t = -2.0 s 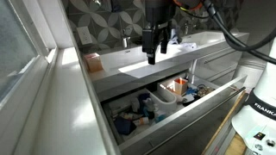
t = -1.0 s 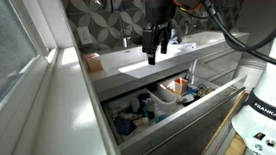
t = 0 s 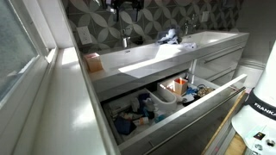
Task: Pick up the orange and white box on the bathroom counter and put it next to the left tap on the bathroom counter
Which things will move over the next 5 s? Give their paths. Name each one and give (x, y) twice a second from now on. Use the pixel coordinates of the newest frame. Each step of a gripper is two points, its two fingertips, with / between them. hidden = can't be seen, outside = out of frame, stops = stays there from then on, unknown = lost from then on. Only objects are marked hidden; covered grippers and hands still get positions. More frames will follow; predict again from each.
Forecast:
gripper: (134, 22)/(117, 22) (117, 23)/(98, 22) (112, 33)/(94, 33) (112, 33)/(94, 32) (110, 35)/(93, 35) (109, 41)/(93, 42) (108, 45)/(93, 47) (105, 50)/(93, 51) (103, 52)/(94, 54) (103, 54)/(96, 55) (98, 55)/(98, 55)

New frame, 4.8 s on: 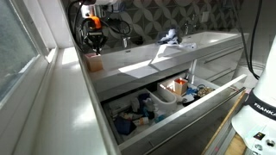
orange and white box: (94, 62) (94, 59) (100, 40) (108, 27) (109, 25) (108, 28) (108, 32) (112, 38) (116, 41) (115, 42) (115, 44)
gripper: (99, 55)/(98, 55) (97, 54)/(97, 54) (105, 35)/(104, 35) (118, 20)/(118, 20) (117, 20)/(117, 20) (115, 21)/(114, 20) (112, 28)/(112, 28) (114, 33)/(114, 33) (117, 37)/(117, 37) (115, 38)/(115, 38) (115, 40)/(115, 40)

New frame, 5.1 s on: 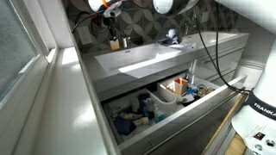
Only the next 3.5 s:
gripper: (115, 41)/(115, 40) (115, 41)/(115, 41) (116, 42)/(115, 42) (116, 43)/(114, 40) (116, 38)/(109, 34) (123, 25)/(113, 25) (128, 15)/(115, 18) (129, 11)/(116, 16)

